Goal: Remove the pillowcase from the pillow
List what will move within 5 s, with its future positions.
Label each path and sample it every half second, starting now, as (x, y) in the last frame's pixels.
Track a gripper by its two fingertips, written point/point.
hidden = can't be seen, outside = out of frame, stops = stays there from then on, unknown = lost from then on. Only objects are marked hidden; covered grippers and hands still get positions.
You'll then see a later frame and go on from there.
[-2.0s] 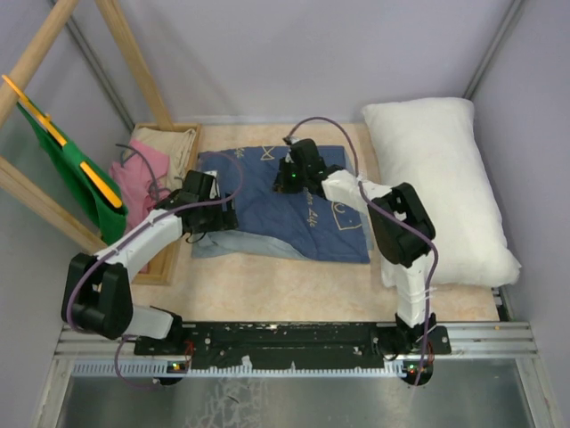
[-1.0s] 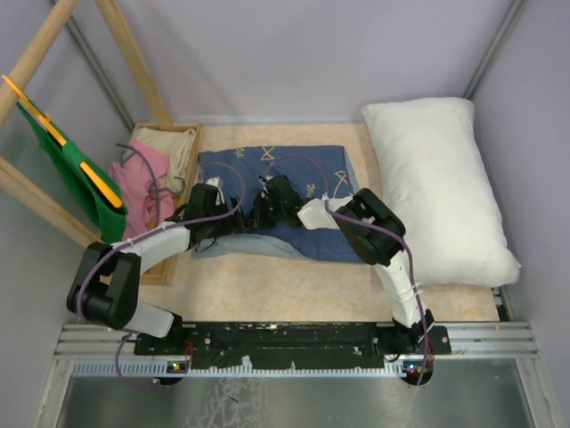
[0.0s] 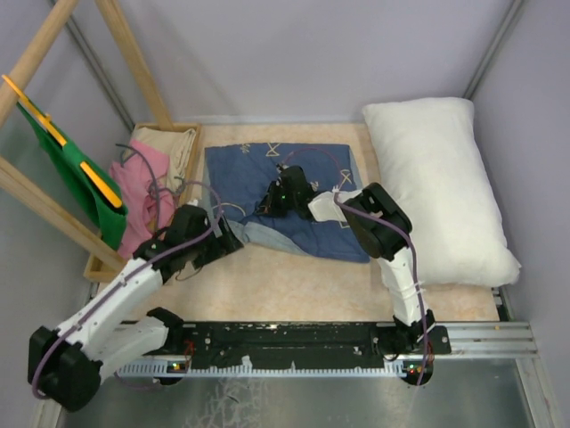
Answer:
robot's left gripper: (216, 257)/(241, 246) (222, 203)/(246, 196) (210, 238)/(235, 233) (203, 260)/(228, 252) (205, 247)/(230, 237) (198, 254)/(219, 243) (202, 254)/(211, 230) (206, 253)/(206, 241) (197, 228)/(197, 228) (181, 210)/(181, 210) (179, 260)/(193, 235)
robot's right gripper: (255, 212)/(255, 212) (258, 203)/(258, 203) (273, 225)/(273, 225) (280, 227)/(280, 227) (286, 227)/(286, 227) (287, 226)/(287, 226) (288, 226)/(288, 226) (291, 225)/(291, 225) (307, 236)/(307, 236) stops

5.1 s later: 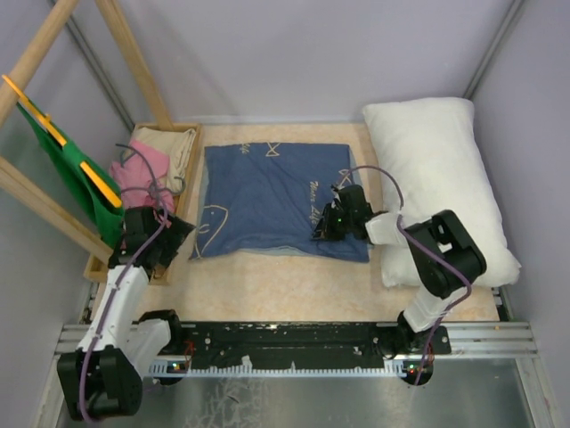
blue embroidered pillowcase: (282, 200) (279, 201) (276, 203) (272, 205) stops
white pillow: (436, 194) (436, 194) (436, 194) (436, 194) (436, 194) (436, 194) (436, 194) (438, 195) (441, 197) (451, 200) (451, 200)
robot's left gripper: (177, 251)/(192, 227) (227, 168)/(227, 168) (221, 194)/(221, 194) (209, 194)/(212, 192) (206, 193)/(211, 191) (206, 194)/(210, 192) (205, 194)/(209, 192) (204, 195)/(208, 193) (202, 195)/(207, 194) (203, 197)/(212, 195) (214, 166)/(233, 164)
robot's right gripper: (311, 235)/(312, 235) (321, 158)/(321, 158) (342, 189)/(342, 189) (353, 151)/(361, 155) (343, 172)/(347, 175) (339, 176)/(344, 179) (335, 177)/(338, 179) (333, 176)/(333, 176) (346, 180)/(346, 180) (354, 175)/(358, 179) (344, 136)/(354, 139)

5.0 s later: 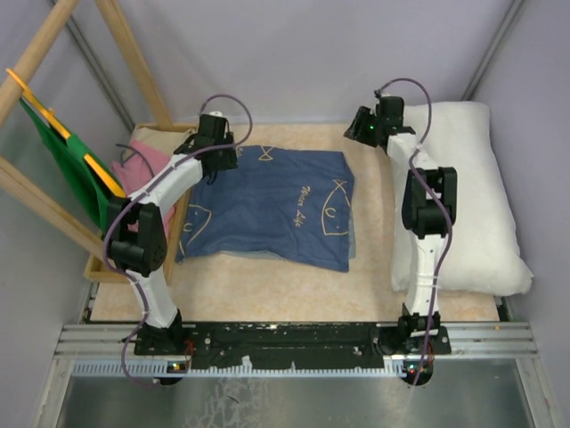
blue embroidered pillowcase: (271, 206) (271, 206) (271, 206) (276, 204) (281, 201) (284, 200) (286, 200) (289, 200) (289, 200) (290, 199) (292, 192)
robot's left gripper: (214, 166)/(233, 164) (257, 180)/(276, 182) (260, 202)/(278, 205) (257, 215)/(275, 217) (257, 215)/(276, 217) (232, 181)/(250, 180) (218, 145)/(234, 145) (214, 134)/(229, 134) (227, 140)/(240, 141) (228, 141)/(228, 141) (225, 129)/(225, 129)
robot's right gripper: (344, 136)/(354, 139) (328, 157)/(341, 156) (332, 162)/(346, 160) (352, 160)/(367, 159) (342, 159)/(356, 157) (351, 158)/(351, 158) (360, 160)/(360, 160) (360, 164)/(360, 164) (359, 166)/(359, 166) (358, 167)/(358, 167) (366, 143)/(366, 143)

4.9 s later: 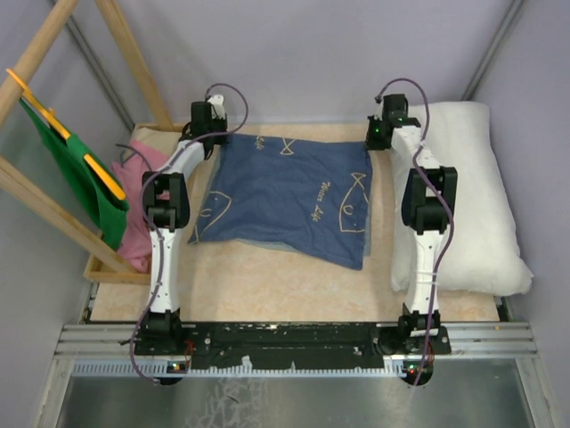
blue embroidered pillowcase: (291, 195) (295, 168) (296, 170) (298, 176) (299, 190) (297, 202) (297, 210) stops
robot's left gripper: (226, 135)/(226, 135) (221, 103)/(221, 103) (220, 114)/(220, 114) (218, 126)/(218, 126) (213, 151)/(213, 151) (214, 170)/(214, 170) (206, 197)/(216, 194) (233, 157)/(258, 159) (235, 202)/(258, 202) (261, 174)/(269, 175) (265, 196)/(265, 196)
robot's right gripper: (364, 149)/(364, 149) (371, 121)/(371, 121) (374, 120)/(374, 120) (376, 136)/(376, 136) (376, 164)/(376, 164) (374, 205)/(374, 205) (367, 217)/(378, 224) (344, 163)/(363, 168) (332, 221)/(348, 224) (318, 176)/(318, 176) (305, 206)/(305, 206)

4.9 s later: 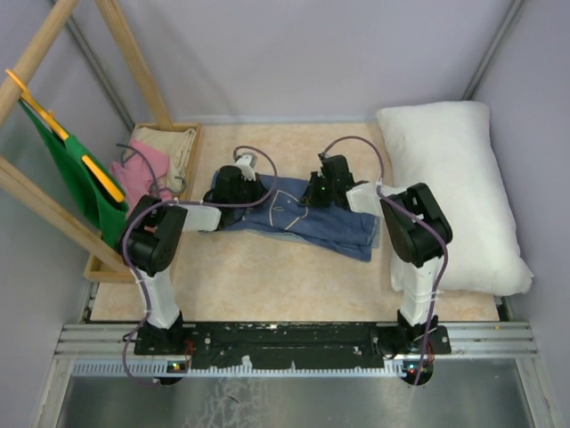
blue embroidered pillowcase: (298, 212) (307, 211) (310, 211) (308, 211) (307, 211) (301, 208) (295, 204) (294, 204) (301, 207) stops
robot's left gripper: (270, 194)/(270, 194) (236, 201)/(236, 201) (211, 195)/(230, 187) (231, 204)/(246, 198) (247, 210)/(247, 210) (194, 199)/(194, 199) (228, 182)/(228, 182) (268, 194)/(268, 194) (290, 190)/(290, 190) (303, 197)/(303, 197) (313, 193)/(322, 197)
robot's right gripper: (300, 202)/(300, 202) (350, 200)/(350, 200) (342, 176)/(348, 180) (330, 175)/(338, 181) (328, 172)/(335, 177) (323, 180)/(332, 185) (329, 184)/(340, 189) (330, 184)/(341, 190) (334, 206)/(341, 210) stops

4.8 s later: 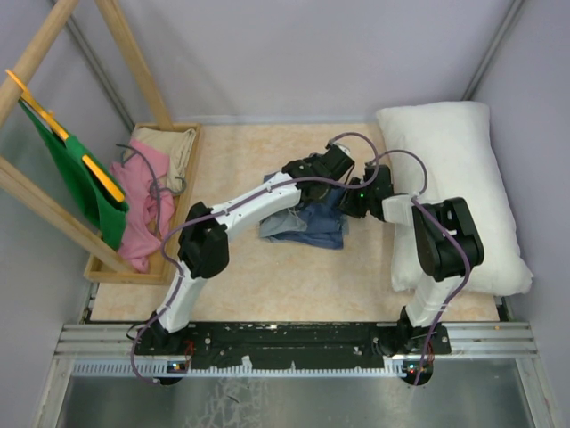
robot's left gripper: (314, 194)/(314, 194) (313, 199)/(339, 210) (276, 183)/(289, 185) (283, 225)/(288, 226) (280, 222)/(287, 223) (277, 220)/(285, 221) stops
robot's right gripper: (333, 207)/(338, 210) (335, 206)/(342, 211) (336, 172)/(345, 175) (319, 211)/(324, 213) (352, 228)/(354, 229) (309, 191)/(313, 190) (326, 249)/(330, 248) (321, 233)/(336, 233) (314, 237)/(324, 240) (306, 222)/(309, 222) (298, 216)/(309, 219)

